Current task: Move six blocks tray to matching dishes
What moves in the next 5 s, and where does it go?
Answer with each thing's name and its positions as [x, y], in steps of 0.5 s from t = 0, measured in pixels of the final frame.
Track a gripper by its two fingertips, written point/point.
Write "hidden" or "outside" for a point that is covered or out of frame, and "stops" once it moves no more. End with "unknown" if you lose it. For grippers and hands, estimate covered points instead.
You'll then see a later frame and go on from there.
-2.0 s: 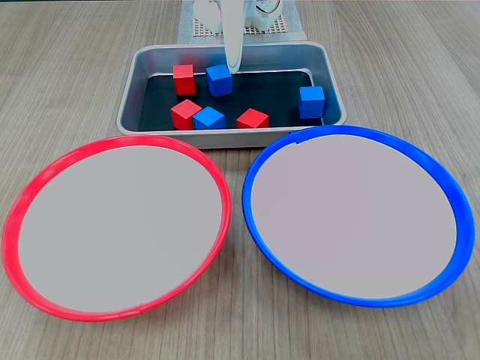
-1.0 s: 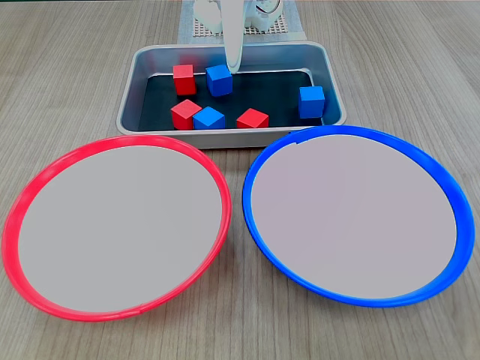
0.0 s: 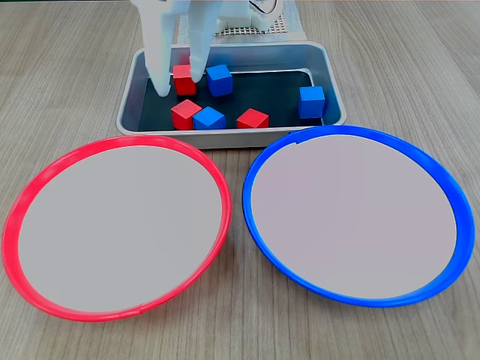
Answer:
red cube: [186, 115] [188, 79] [190, 43] [147, 166] [110, 267] [107, 264] stops
blue cube: [209, 121] [210, 122] [211, 122] [211, 122] [211, 122] [213, 116] [217, 99] [222, 82] [308, 111] [366, 195] [362, 238]
white robot gripper: [163, 96]/[196, 82] [171, 76]/[196, 60] [178, 55]/[196, 39] [146, 136]/[180, 110] [165, 133]/[196, 109] [216, 76]/[222, 62] [218, 82]/[224, 66] [221, 88]/[226, 70] [317, 124]/[306, 104] [374, 164]/[344, 139] [293, 87]/[274, 81]

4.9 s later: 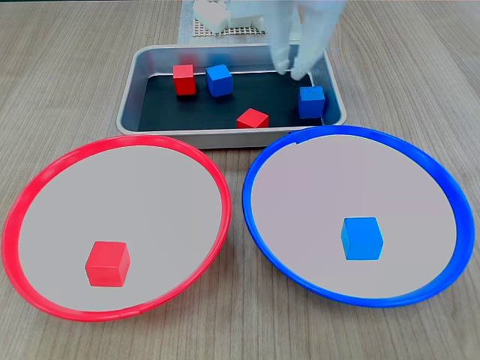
blue cube: [362, 238] [362, 238] [362, 238] [362, 238] [362, 238] [362, 238] [362, 238] [362, 238] [362, 238] [364, 241] [369, 252]
red cube: [253, 123] [253, 123] [247, 103] [199, 100] [151, 256] [139, 255] stops
blue cube: [311, 102] [311, 102] [311, 102] [311, 102] [311, 102] [311, 102] [311, 102] [307, 97] [309, 82] [335, 156] [341, 218]
white robot gripper: [296, 79]/[282, 74] [278, 120]/[241, 108] [265, 108]/[234, 97] [209, 114]/[201, 95] [109, 184]/[137, 159] [264, 84]/[264, 70] [294, 116]/[298, 88] [300, 114]/[305, 91] [302, 105]/[307, 83] [320, 134]/[316, 114] [263, 58]/[261, 46]

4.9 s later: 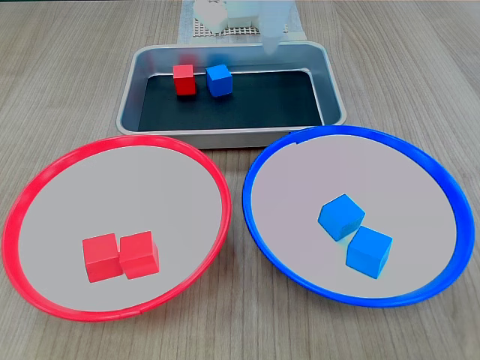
blue cube: [341, 218] [341, 218] [341, 218] [341, 218] [343, 218] [350, 220] stops
blue cube: [219, 80] [218, 76] [221, 81] [281, 103] [328, 134] [321, 203] [319, 231] stops
red cube: [185, 79] [185, 79] [185, 79] [185, 79] [185, 79] [185, 79] [185, 79] [185, 83] [194, 73] [127, 84] [102, 240]
white robot gripper: [270, 54]/[270, 43] [237, 76]/[227, 57] [228, 97]/[213, 76] [288, 114]/[268, 97] [322, 117]/[302, 105] [254, 64]/[250, 53] [194, 62]/[198, 46] [180, 88]/[182, 67] [197, 86]/[194, 67] [116, 95]/[142, 81] [139, 76]/[153, 75]

